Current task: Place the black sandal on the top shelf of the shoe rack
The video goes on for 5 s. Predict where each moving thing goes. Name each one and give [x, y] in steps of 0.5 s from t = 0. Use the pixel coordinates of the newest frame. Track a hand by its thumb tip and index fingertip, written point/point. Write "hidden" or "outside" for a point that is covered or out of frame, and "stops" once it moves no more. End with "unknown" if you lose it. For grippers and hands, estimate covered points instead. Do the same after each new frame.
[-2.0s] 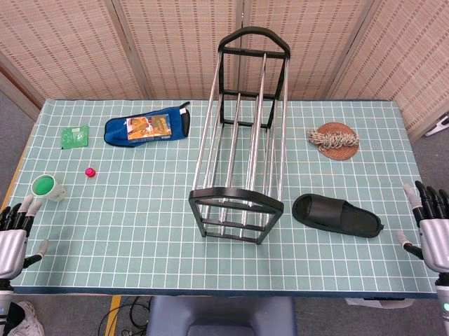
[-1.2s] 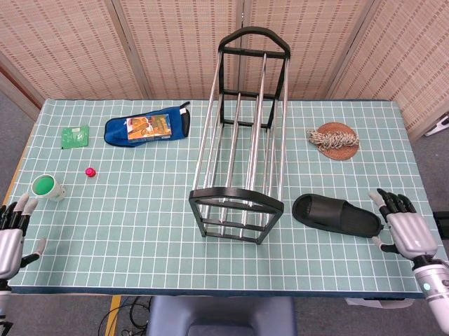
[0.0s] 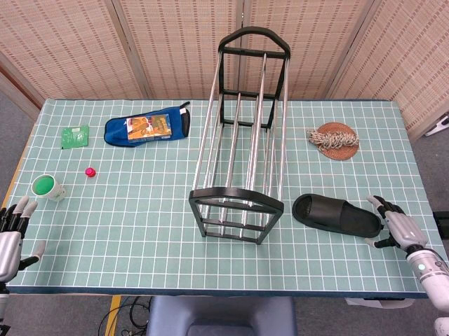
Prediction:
black sandal: [336, 216] [336, 216] [336, 216] [335, 216] [336, 213] [344, 204] [336, 183] [310, 162] [277, 147] [251, 140] [243, 136]
left robot hand: [44, 242]/[36, 203] [42, 243]/[34, 203] [40, 243]/[31, 204] [40, 243]/[31, 204] [40, 243]/[32, 204] [41, 242]/[32, 202] [40, 236]/[31, 197] [34, 235]/[23, 197] [28, 234]/[15, 195] [22, 234]/[8, 195] [19, 234]/[4, 195]
right robot hand: [366, 240]/[368, 198] [361, 240]/[361, 198] [355, 240]/[353, 199] [350, 238]/[348, 202] [352, 234]/[351, 201] [361, 227]/[361, 192] [354, 206]/[353, 168] [328, 186]/[326, 146] [295, 170]/[295, 133] [269, 162]/[265, 125] [262, 158]/[259, 121]

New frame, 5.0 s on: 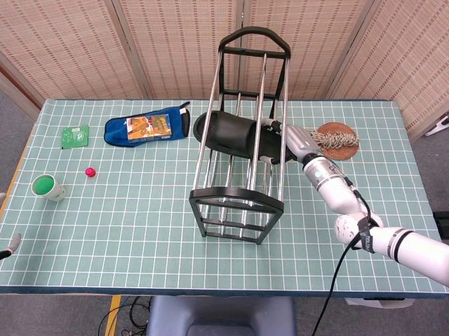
black sandal: [243, 136] [237, 137] [241, 141] [242, 141] [242, 141] [242, 141] [242, 141] [239, 141] [229, 141] stops
left robot hand: [19, 234]/[4, 195] [17, 237]/[1, 196] [18, 236]/[3, 195] [18, 236]/[2, 195] [19, 234]/[5, 194] [21, 231]/[8, 192] [20, 231]/[5, 191] [18, 232]/[2, 192] [18, 234]/[2, 193] [23, 231]/[9, 191] [33, 229]/[22, 190]
right robot hand: [262, 158]/[259, 121] [254, 158]/[256, 115] [261, 158]/[259, 111] [269, 160]/[266, 111] [297, 165]/[297, 113] [331, 178]/[330, 129] [316, 179]/[311, 146] [297, 179]/[290, 147] [300, 180]/[294, 146] [359, 189]/[363, 144] [397, 210]/[407, 162]

